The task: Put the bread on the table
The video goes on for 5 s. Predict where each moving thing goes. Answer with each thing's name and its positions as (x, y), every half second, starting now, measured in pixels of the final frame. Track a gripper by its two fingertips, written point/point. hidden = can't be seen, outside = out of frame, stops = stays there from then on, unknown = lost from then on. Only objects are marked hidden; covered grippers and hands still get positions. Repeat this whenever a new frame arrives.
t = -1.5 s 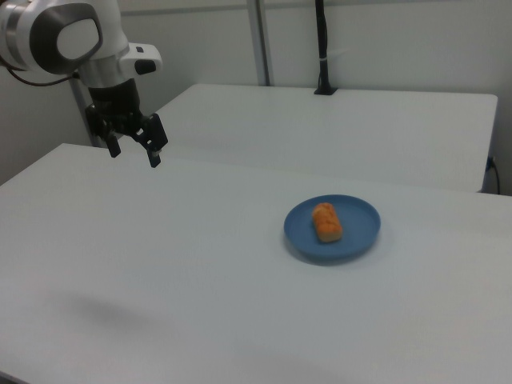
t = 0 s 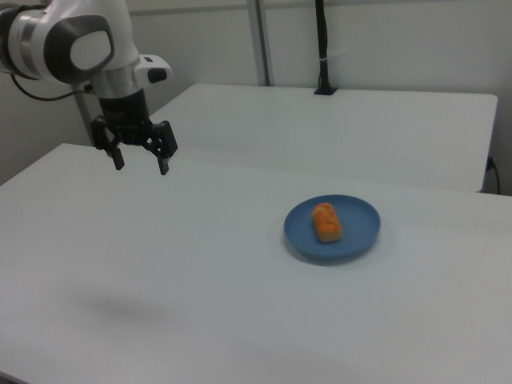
golden bread roll: (326, 222) (326, 222) (326, 222) (326, 222) (326, 222) (326, 222) (325, 222) (320, 219) (295, 201) (270, 183) (234, 181)
gripper: (164, 172)/(124, 168) (214, 169)/(172, 168) (280, 158)/(241, 160) (319, 175)/(282, 177) (334, 199)/(298, 202) (337, 214)/(304, 217) (336, 219)/(311, 221) (327, 221)/(323, 222) (327, 203)/(323, 203) (296, 169)/(292, 169) (233, 171)/(229, 170)

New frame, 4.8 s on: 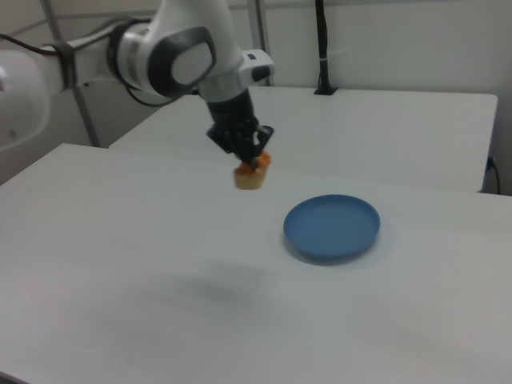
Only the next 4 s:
golden bread roll: (252, 170) (192, 206) (162, 245) (156, 278) (155, 294) (159, 297) stops
gripper: (256, 168)/(252, 168) (184, 197)/(181, 196) (161, 252)/(158, 251) (160, 280)/(157, 280) (158, 293)/(154, 293) (163, 295)/(143, 291) (154, 251)/(122, 246) (133, 174)/(99, 168) (136, 154)/(101, 142)

